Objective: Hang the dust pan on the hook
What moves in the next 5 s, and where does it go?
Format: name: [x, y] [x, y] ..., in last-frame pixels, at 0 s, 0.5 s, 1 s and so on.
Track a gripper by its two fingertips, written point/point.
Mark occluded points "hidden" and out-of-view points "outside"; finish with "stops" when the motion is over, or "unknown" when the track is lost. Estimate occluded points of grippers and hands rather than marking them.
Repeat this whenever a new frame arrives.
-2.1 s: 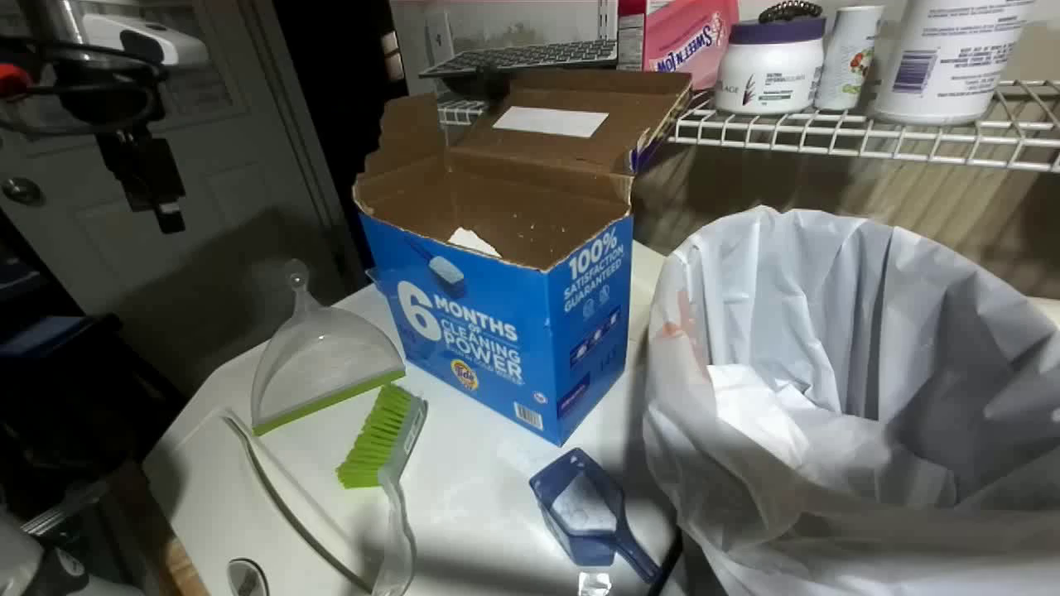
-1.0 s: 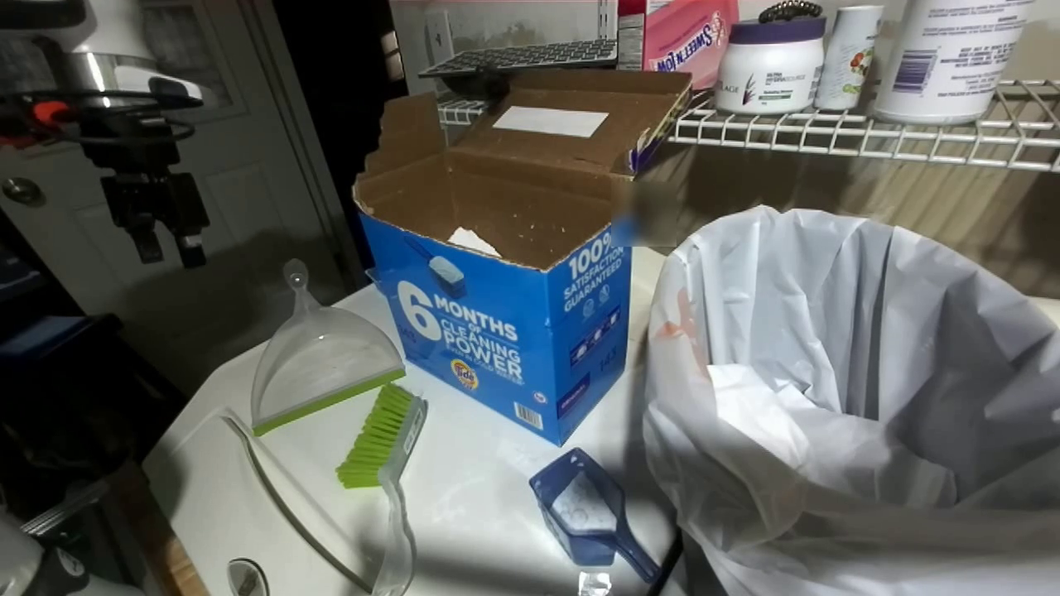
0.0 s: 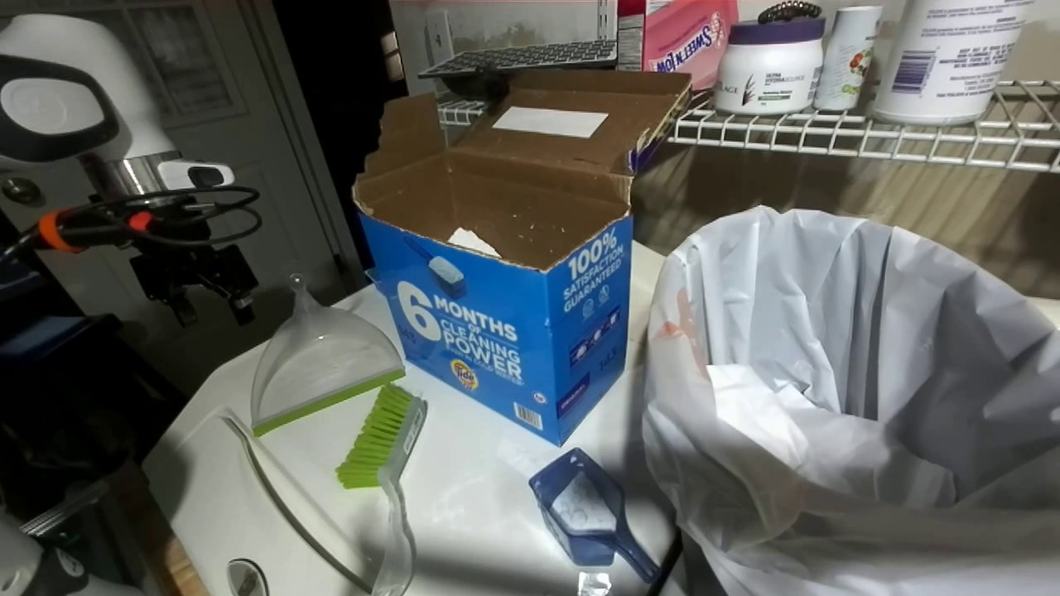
clear dustpan with green edge: [323, 356] [323, 356] [323, 356] [323, 356] [323, 356] [323, 356] [328, 356] [313, 326] [291, 285] [269, 244] [259, 207]
gripper: [246, 322]/[194, 323] [273, 305]/[218, 307] [279, 319]/[223, 314] [280, 330]/[225, 325] [294, 331]/[243, 326] [300, 347]/[258, 342] [295, 355]/[280, 352] [287, 354]/[283, 353] [262, 315]/[258, 315] [217, 249]/[212, 249] [200, 199]/[194, 198]

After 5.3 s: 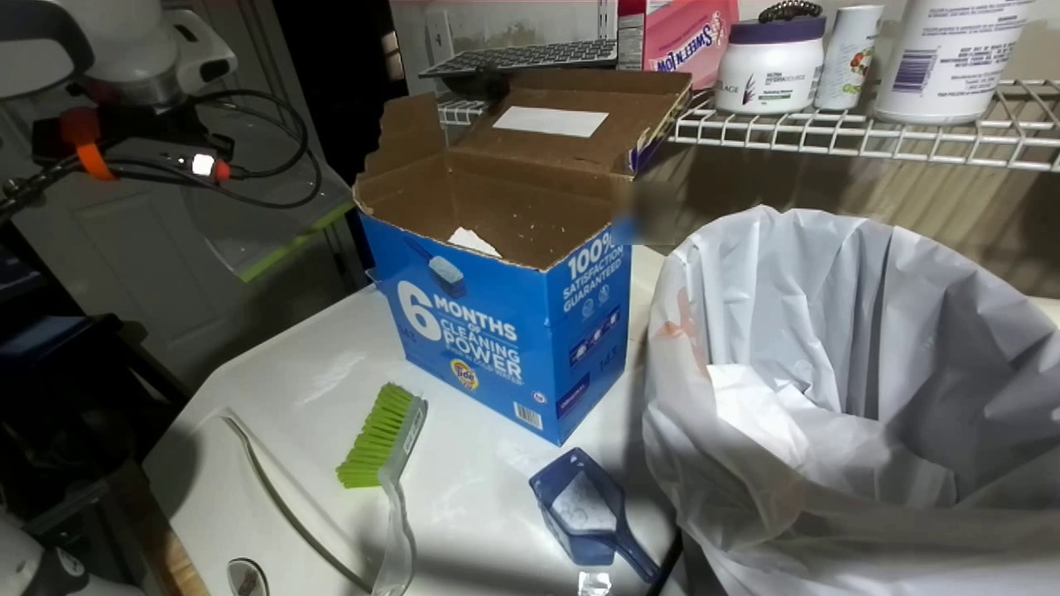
clear dustpan with green edge: [253, 187] [250, 159] [236, 123] [209, 84] [199, 57] [220, 30] [233, 22] [225, 13] [217, 6] stops
gripper: [194, 181]/[188, 180] [193, 174]/[187, 173] [180, 92]/[174, 90] [116, 13]/[109, 9] [135, 12]/[128, 8] outside outside outside outside outside outside

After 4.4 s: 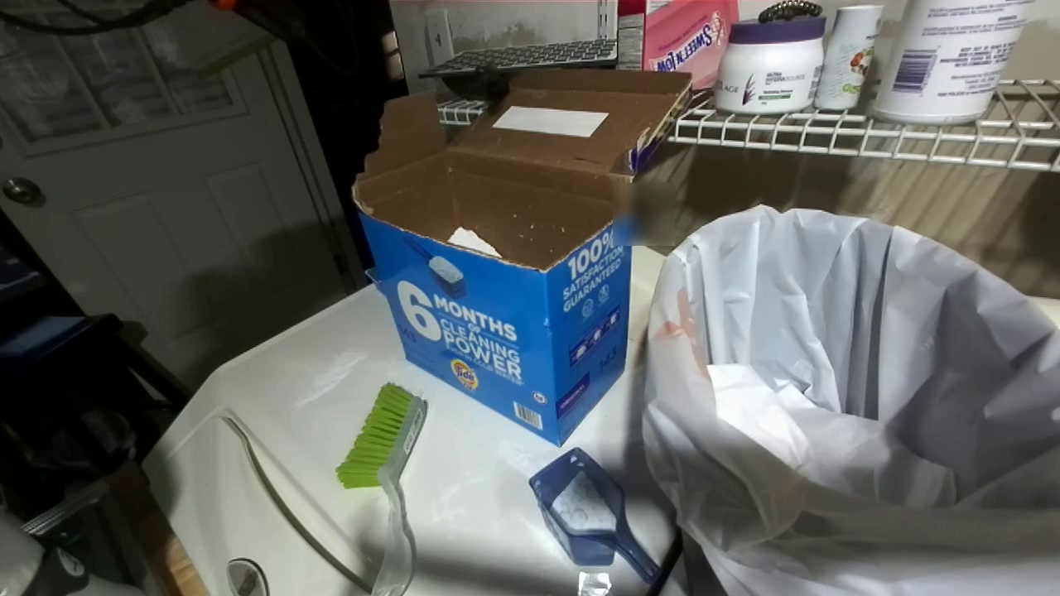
clear dustpan with green edge: [207, 5] [210, 6] [215, 6] [234, 5] [262, 5] [276, 3] [293, 3] [300, 3] stops

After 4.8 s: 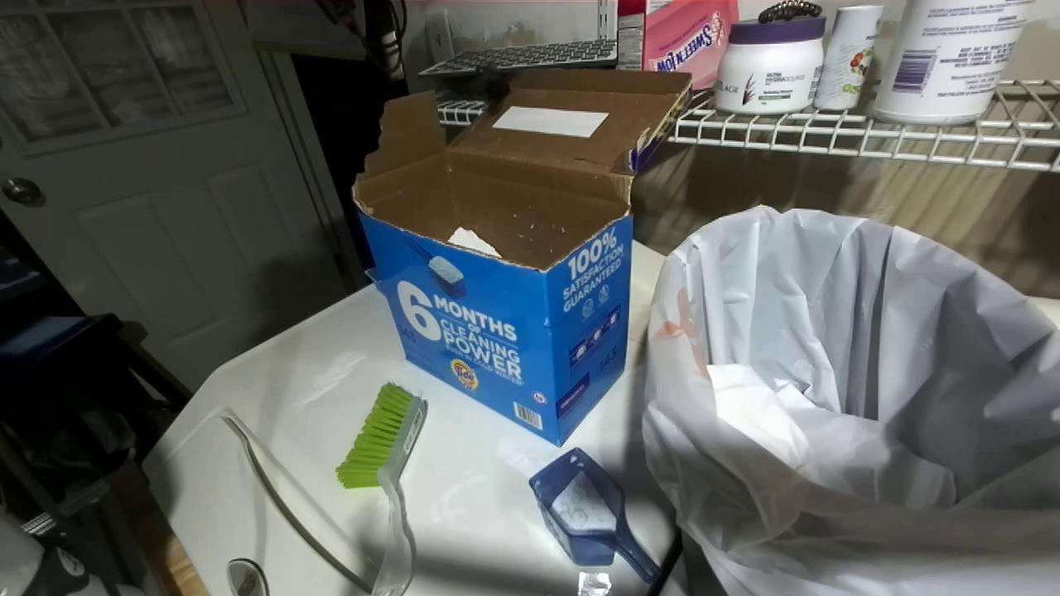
clear dustpan with green edge: [303, 3] [303, 3] [303, 3] [304, 3] [306, 3] [310, 4] [313, 5] [316, 5] [320, 6] [323, 7] [337, 8]

